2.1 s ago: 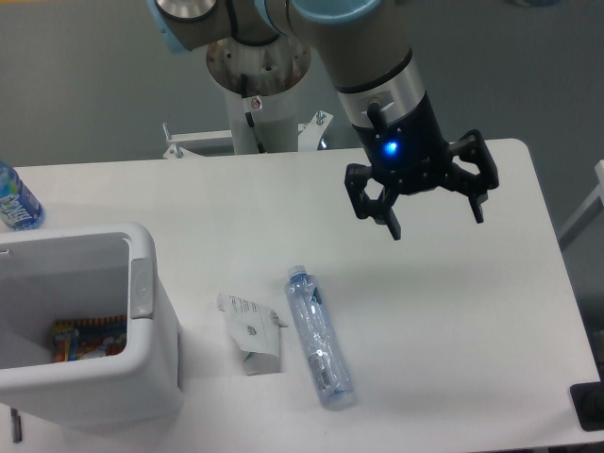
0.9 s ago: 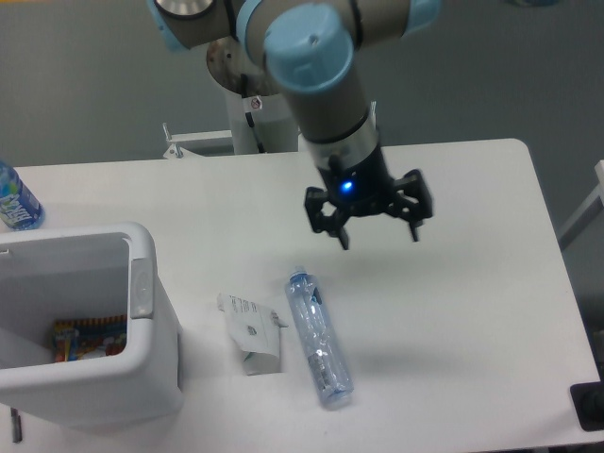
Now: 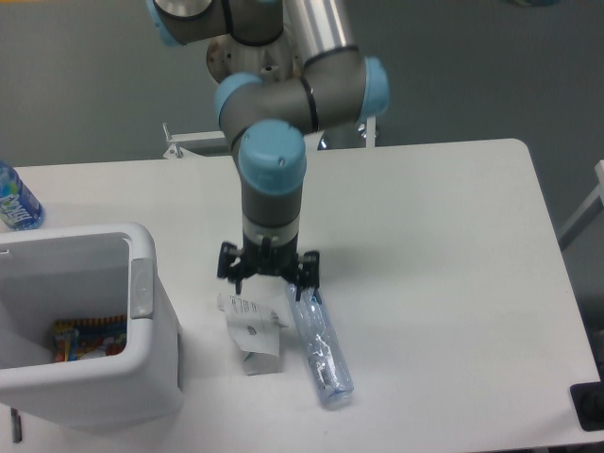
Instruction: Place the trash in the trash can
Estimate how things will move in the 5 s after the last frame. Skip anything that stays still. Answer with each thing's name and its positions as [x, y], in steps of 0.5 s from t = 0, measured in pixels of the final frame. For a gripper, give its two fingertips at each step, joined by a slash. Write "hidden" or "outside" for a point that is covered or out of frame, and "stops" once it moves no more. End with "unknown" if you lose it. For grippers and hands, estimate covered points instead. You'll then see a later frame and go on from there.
white plastic wrapper: [252, 332] [252, 332] [252, 332] [252, 332] [255, 334] [254, 335] [243, 334] [233, 322] [224, 307] [168, 298] [56, 303]
gripper: [295, 294]/[241, 288] [284, 319]/[230, 318] [281, 336]/[227, 339] [278, 338]/[226, 343] [275, 339]/[242, 343] [259, 338]/[253, 339] [250, 336]/[250, 336] [247, 327]/[247, 327] [271, 304]/[271, 304] [203, 268]/[203, 268] [58, 286]/[58, 286]

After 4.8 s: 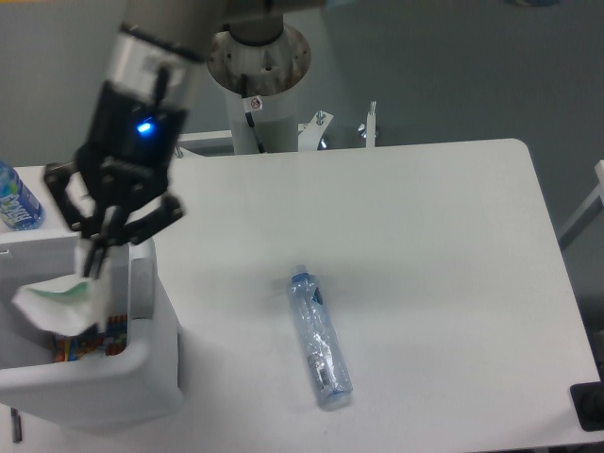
white plastic wrapper: [68, 298] [31, 311] [83, 339] stops
gripper: [93, 269]/[93, 269] [40, 297]/[40, 297] [98, 304]/[14, 285] [231, 305]/[153, 306] [362, 297]/[295, 312] [426, 296]/[366, 326] [420, 312]/[368, 345] [394, 330]/[341, 357] [348, 332]/[295, 341] [353, 333]/[301, 339] [343, 330]/[292, 335]

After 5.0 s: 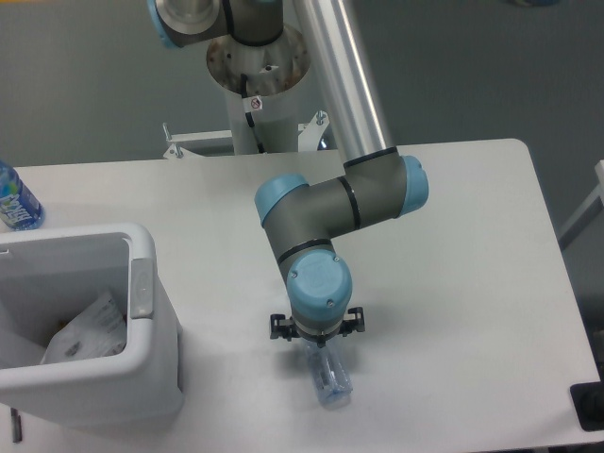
clear plastic bottle: [320, 338] [320, 338] [319, 339] [317, 339] [316, 340] [317, 339] [326, 343] [344, 354] [369, 373] [231, 334] [83, 319]
gripper: [343, 330]/[292, 335] [341, 328]/[291, 331] [337, 328]/[293, 331] [333, 327]/[298, 329] [331, 326]/[301, 329] [332, 326]/[302, 328] [336, 326]/[306, 327] [361, 357]/[325, 360] [386, 371]/[343, 379] [277, 320]/[219, 319] [88, 325]/[33, 315]

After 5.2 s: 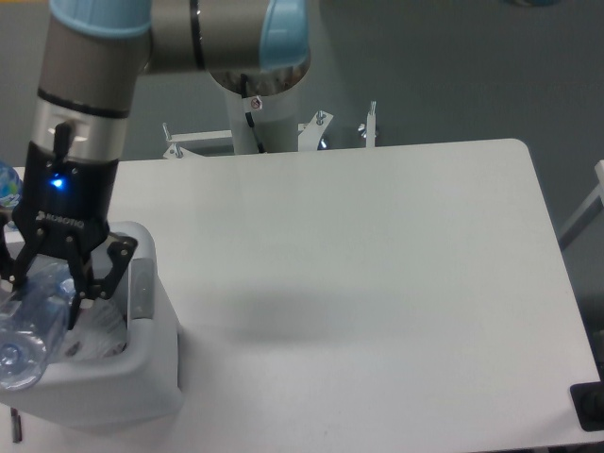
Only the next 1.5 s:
clear plastic bottle: [36, 319] [42, 322] [47, 326] [52, 328]
gripper: [66, 322]/[12, 310] [83, 314]/outside [139, 319]/[52, 305] [345, 279]/[262, 287]

